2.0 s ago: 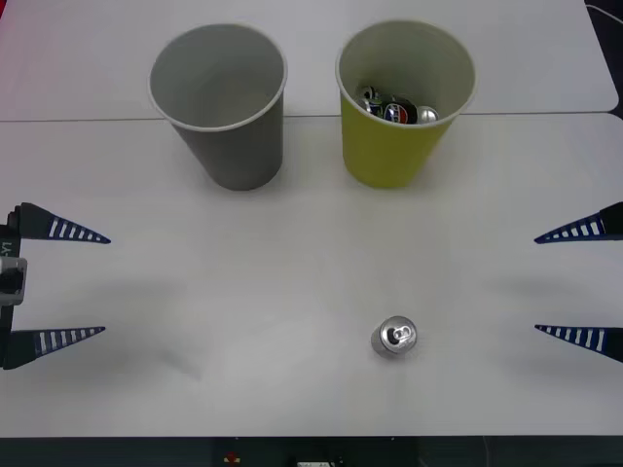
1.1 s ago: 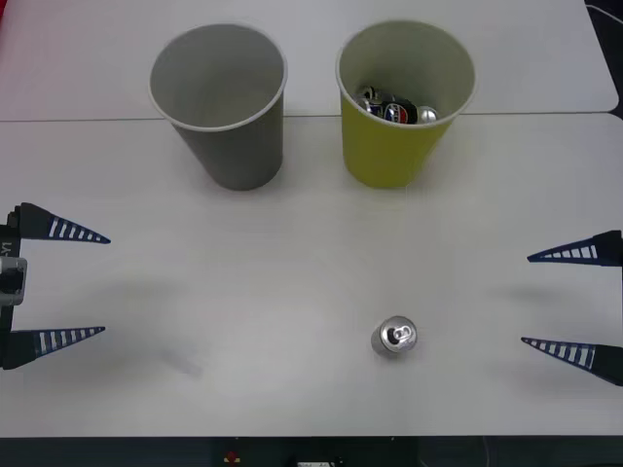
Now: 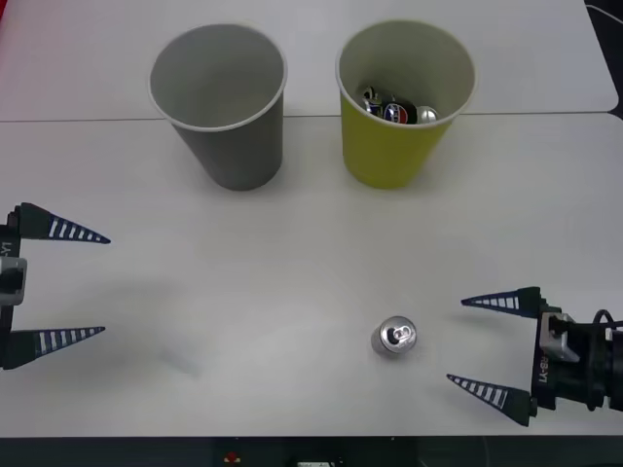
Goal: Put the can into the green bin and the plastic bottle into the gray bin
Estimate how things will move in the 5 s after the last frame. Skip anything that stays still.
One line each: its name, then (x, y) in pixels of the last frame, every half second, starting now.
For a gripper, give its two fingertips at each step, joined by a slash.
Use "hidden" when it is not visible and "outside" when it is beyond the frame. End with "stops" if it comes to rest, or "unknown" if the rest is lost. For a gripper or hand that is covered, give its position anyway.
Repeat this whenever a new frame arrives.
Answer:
black Pepsi lime can: (394, 337) (394, 337) (394, 337) (394, 336) (391, 332) (401, 325) (416, 316) (438, 285) (462, 251) (486, 216) (494, 142)
robot's right gripper: (451, 375)/(464, 306) (408, 375)/(423, 311) (371, 363)/(389, 303) (367, 347)/(378, 312) (372, 330)/(373, 326) (375, 329)/(377, 324) (393, 315)/(394, 311) (413, 294)/(414, 290) (436, 263)/(439, 259) (461, 215)/(464, 211) (468, 142)/(471, 138)

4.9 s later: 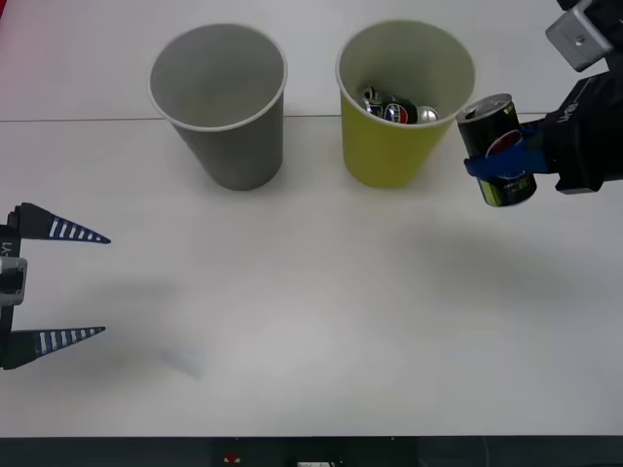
black Pepsi lime can: (496, 151) (477, 89) (454, 61) (439, 58) (432, 64) (428, 86) (426, 96) stops
robot's right gripper: (470, 150)/(473, 147) (454, 93)/(457, 90) (434, 69)/(438, 67) (421, 64)/(424, 62) (405, 62)/(427, 49) (385, 69)/(433, 39) (385, 52)/(429, 21) (406, 80)/(441, 32) (437, 155)/(460, 87) (463, 219)/(473, 143) (482, 266)/(486, 188)

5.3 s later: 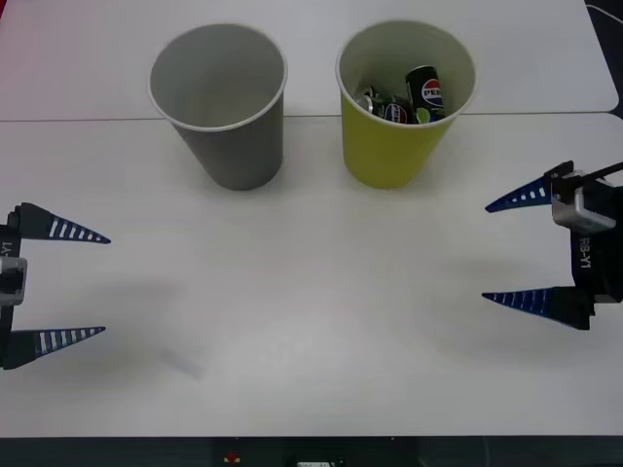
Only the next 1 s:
robot's right gripper: (490, 292)/(492, 213) (503, 329)/(501, 247) (498, 313)/(500, 232)

